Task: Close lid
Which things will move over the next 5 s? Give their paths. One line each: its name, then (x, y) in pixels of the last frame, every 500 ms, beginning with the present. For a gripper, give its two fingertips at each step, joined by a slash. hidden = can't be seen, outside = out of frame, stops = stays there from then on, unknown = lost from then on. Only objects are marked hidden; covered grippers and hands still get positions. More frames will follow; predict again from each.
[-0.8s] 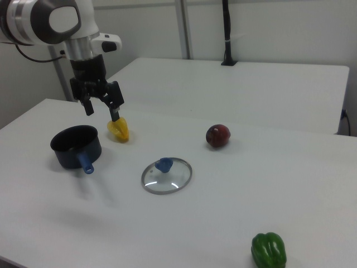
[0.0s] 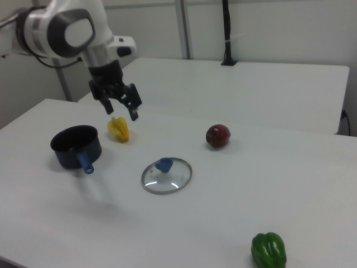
glass lid with blue knob: (167, 175) (167, 175) (167, 175) (166, 175) (153, 161) (140, 146) (121, 139) (99, 136) (77, 132) (73, 134) (73, 136)
black robot gripper: (110, 113)/(135, 119) (135, 138)/(159, 145) (149, 154)/(170, 160) (156, 163)/(173, 169) (144, 149)/(159, 154) (131, 135)/(144, 139) (112, 128)/(125, 131) (89, 126)/(102, 128) (66, 123)/(80, 125) (62, 125)/(76, 127) (62, 127)/(75, 129)

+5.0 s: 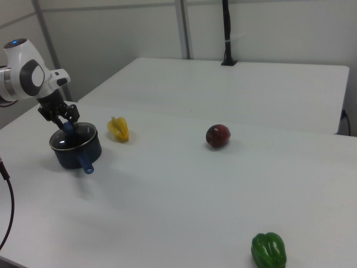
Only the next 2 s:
black robot gripper: (62, 127)/(75, 129) (58, 124)/(78, 124) (70, 120)/(92, 122) (85, 117)/(109, 121) (101, 114)/(125, 120)

